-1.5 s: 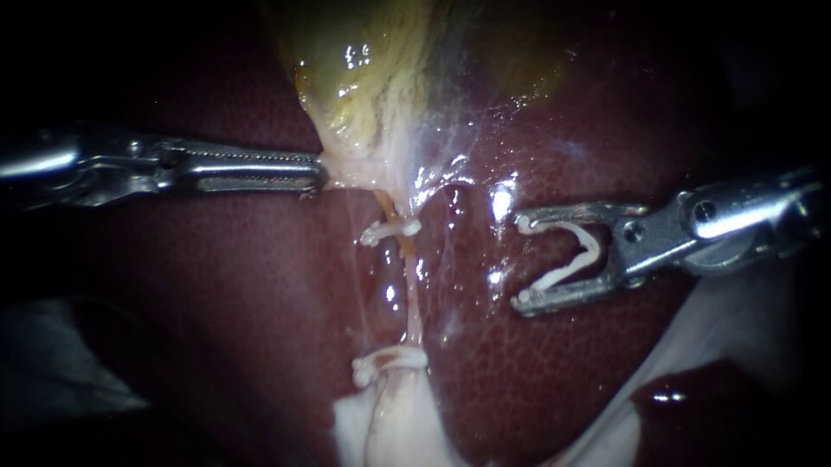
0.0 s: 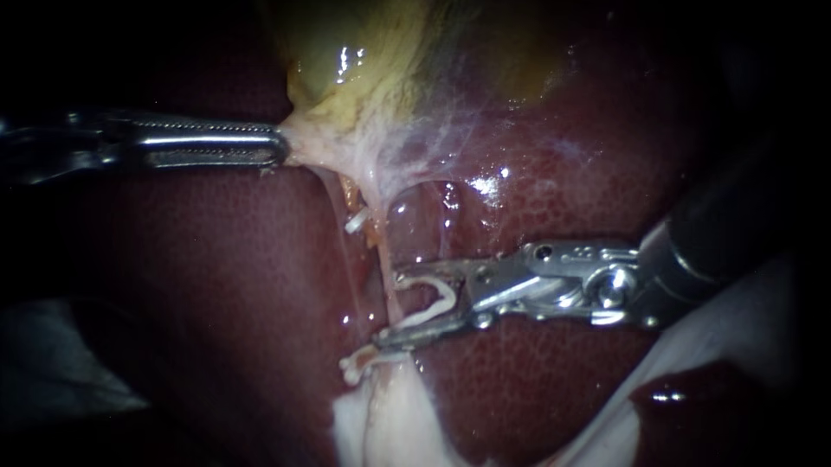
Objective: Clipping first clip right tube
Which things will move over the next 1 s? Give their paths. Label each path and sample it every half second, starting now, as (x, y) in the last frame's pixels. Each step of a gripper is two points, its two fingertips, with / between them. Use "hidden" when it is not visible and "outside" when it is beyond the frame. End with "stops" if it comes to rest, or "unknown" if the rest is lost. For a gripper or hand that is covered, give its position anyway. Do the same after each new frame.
white surgical clip: (415, 307) (397, 346) (388, 359)
right gripper: (391, 276)/(375, 345) (356, 327)/(361, 385) (343, 344)/(353, 400)

